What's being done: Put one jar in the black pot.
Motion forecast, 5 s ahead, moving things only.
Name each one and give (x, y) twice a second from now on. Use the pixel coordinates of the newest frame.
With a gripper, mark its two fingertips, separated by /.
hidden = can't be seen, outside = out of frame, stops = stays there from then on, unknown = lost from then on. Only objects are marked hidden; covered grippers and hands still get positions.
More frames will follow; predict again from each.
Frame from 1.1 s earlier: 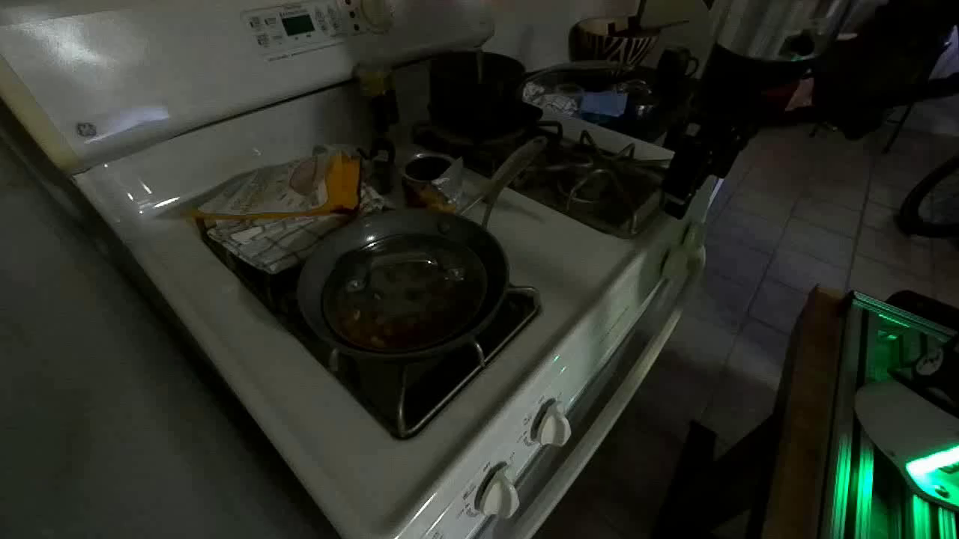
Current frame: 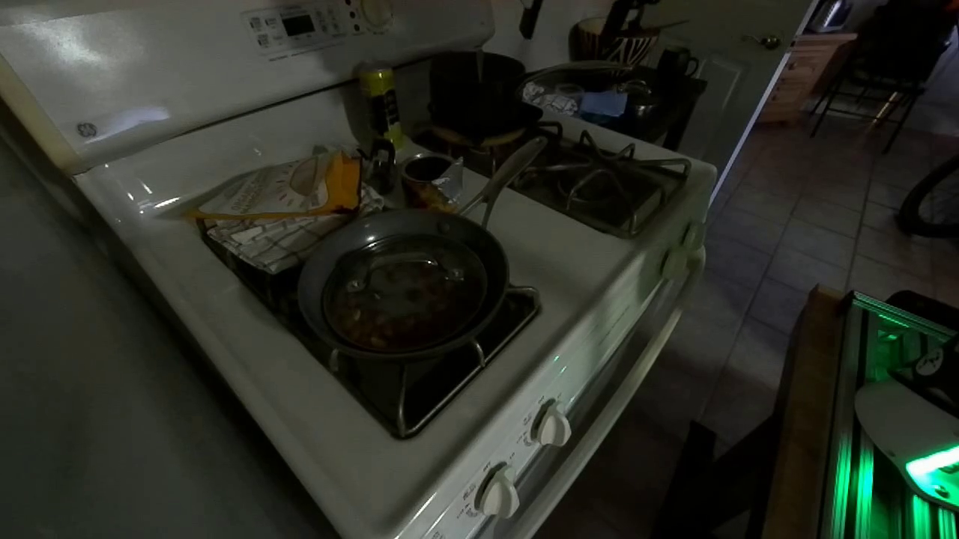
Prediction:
small dark glass jar: (382, 166) (382, 166) (382, 166) (382, 166) (382, 166) (382, 166) (382, 166) (382, 166) (382, 166) (382, 166) (383, 144)
gripper: (604, 46)/(531, 40) (563, 34)/(490, 21) (563, 33)/(489, 20) (496, 60)/(429, 55) (422, 109)/(360, 108) (409, 121)/(347, 120) (418, 152)/(363, 156) (405, 168)/(362, 170) (399, 180)/(358, 183) (393, 173)/(364, 175) (403, 153)/(370, 153)

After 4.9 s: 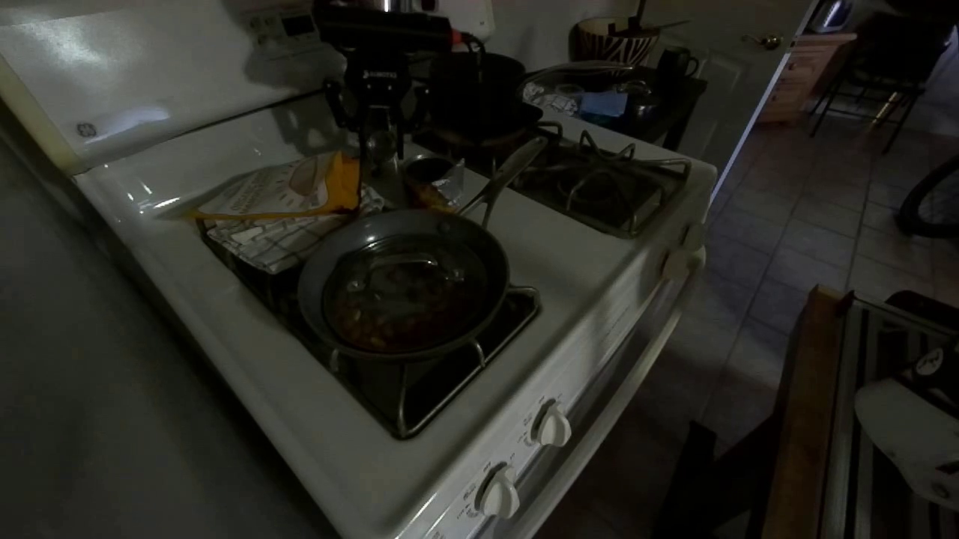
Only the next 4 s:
small dark glass jar: (382, 153) (389, 86) (404, 27) (456, 27) (479, 33) (477, 32) (468, 43) (467, 57) (475, 69)
gripper: (400, 158)/(369, 158) (411, 102)/(375, 100) (411, 35)/(376, 21) (472, 49)/(442, 40) (506, 44)/(479, 42) (509, 52)/(484, 52) (495, 46)/(478, 49) (486, 76)/(472, 82) (489, 95)/(475, 102)

